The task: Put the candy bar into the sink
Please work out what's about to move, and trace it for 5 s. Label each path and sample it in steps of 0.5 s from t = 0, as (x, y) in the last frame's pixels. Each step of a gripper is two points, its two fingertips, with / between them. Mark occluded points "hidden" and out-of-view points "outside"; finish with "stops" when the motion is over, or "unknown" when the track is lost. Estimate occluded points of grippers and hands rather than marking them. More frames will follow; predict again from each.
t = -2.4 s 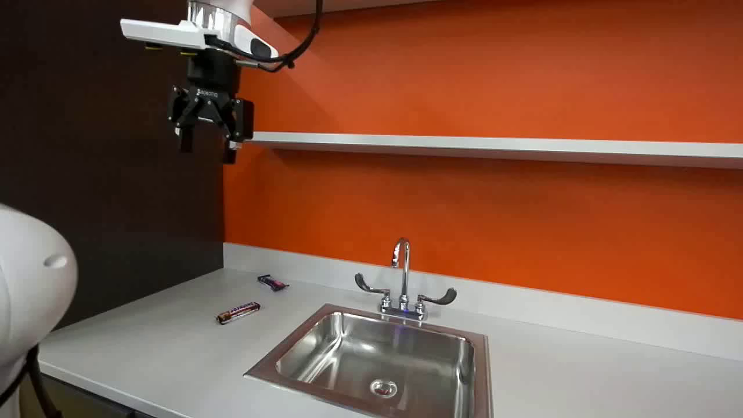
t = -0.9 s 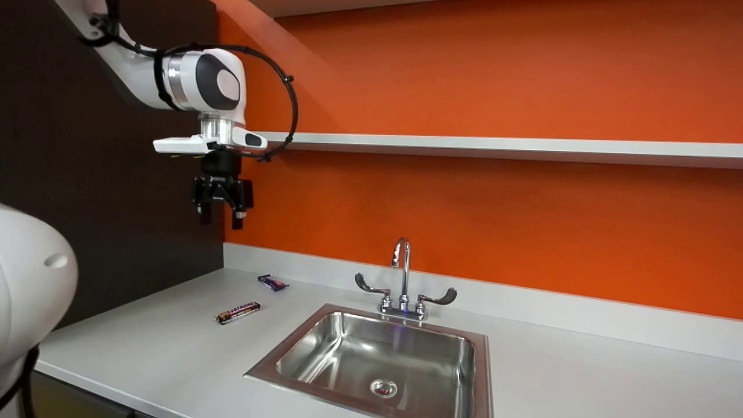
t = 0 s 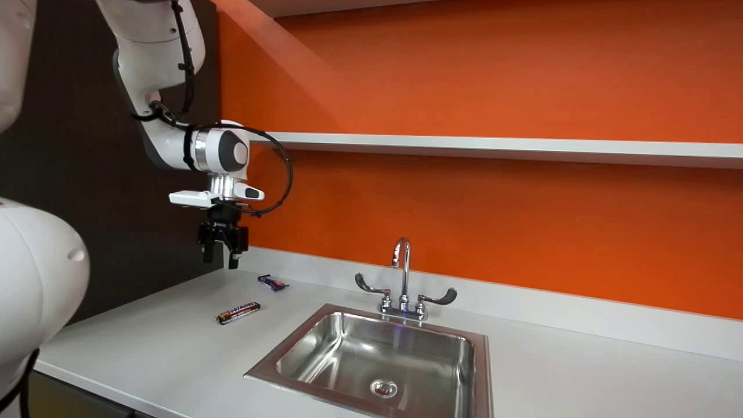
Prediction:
brown Snickers candy bar: (238, 312) (238, 312) (238, 312) (238, 312) (238, 312) (238, 312) (238, 312) (238, 312) (243, 307) (248, 300) (258, 291)
gripper: (235, 268)/(210, 263) (231, 278)/(206, 273) (235, 289)/(211, 283) (241, 296)/(218, 289) (245, 303)/(223, 296) (249, 309)/(227, 302) (252, 311)/(231, 304) (253, 313)/(233, 306) (247, 314)/(238, 311) (248, 311)/(243, 310) (262, 292)/(258, 290)

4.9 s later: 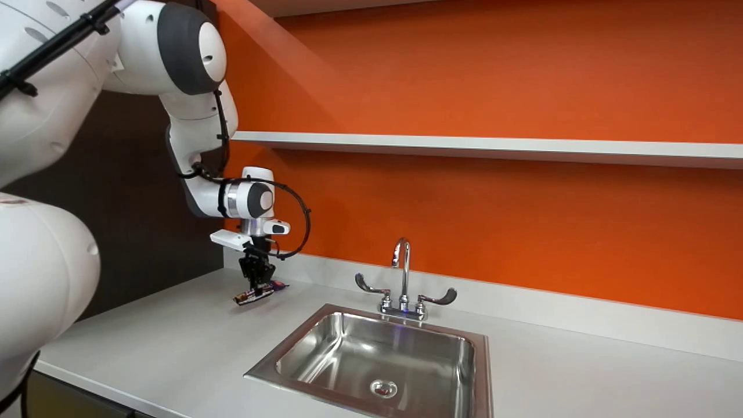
brown Snickers candy bar: (253, 295) (283, 294) (323, 307) (345, 331) (348, 351) (345, 367) (343, 383) stops
gripper: (260, 295)/(256, 293) (282, 290)/(278, 288) (327, 308)/(323, 306) (354, 333)/(351, 330) (351, 360)/(347, 356) (347, 378)/(344, 374) (345, 385)/(342, 381) (354, 376)/(342, 363) (351, 341)/(329, 326) (312, 328)/(283, 315) (275, 312)/(240, 301)

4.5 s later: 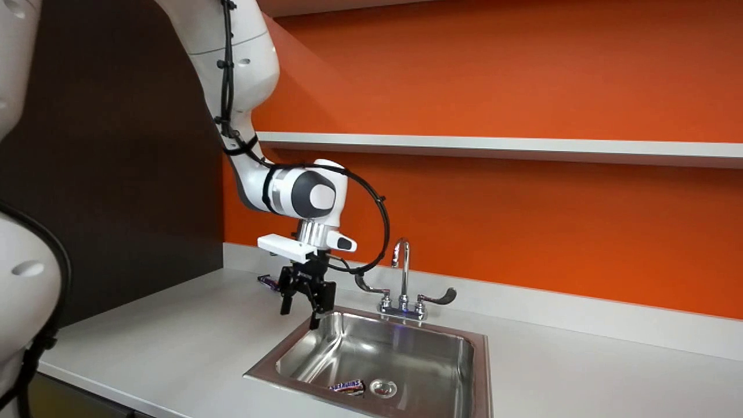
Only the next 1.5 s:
gripper: (315, 329)/(286, 316) (278, 313)/(243, 302) (262, 305)/(224, 294) (262, 306)/(224, 295)

